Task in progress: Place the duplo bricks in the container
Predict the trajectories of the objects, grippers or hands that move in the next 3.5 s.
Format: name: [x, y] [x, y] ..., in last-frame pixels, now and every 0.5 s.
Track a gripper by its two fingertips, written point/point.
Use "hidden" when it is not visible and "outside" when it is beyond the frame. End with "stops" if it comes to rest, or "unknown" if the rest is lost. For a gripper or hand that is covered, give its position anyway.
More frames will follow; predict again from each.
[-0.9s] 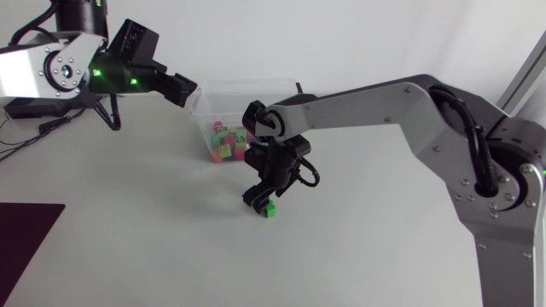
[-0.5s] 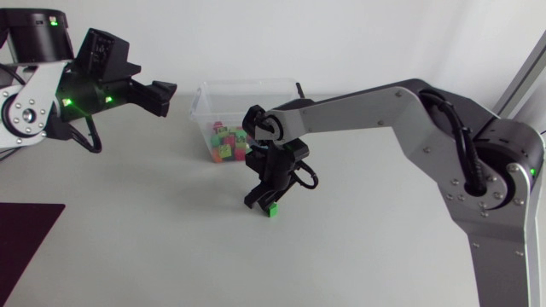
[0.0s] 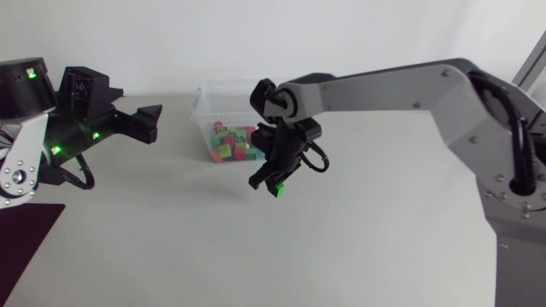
green duplo brick: [278, 189] [280, 147] [276, 124] [271, 101] [267, 78] [272, 99] [276, 120] [281, 141]
robot's left gripper: [126, 95]/[166, 112] [115, 118]/[156, 133] [106, 140]/[148, 155] [103, 144]/[147, 159] [100, 147]/[143, 161] [96, 149]/[140, 163] [90, 154]/[136, 168] [83, 156]/[131, 170]
robot's right gripper: [272, 192]/[278, 188] [272, 147]/[279, 143] [268, 101]/[275, 98] [259, 78]/[266, 75] [251, 78]/[267, 71] [260, 75]/[291, 63] [322, 49]/[364, 32] [390, 65]/[443, 49]

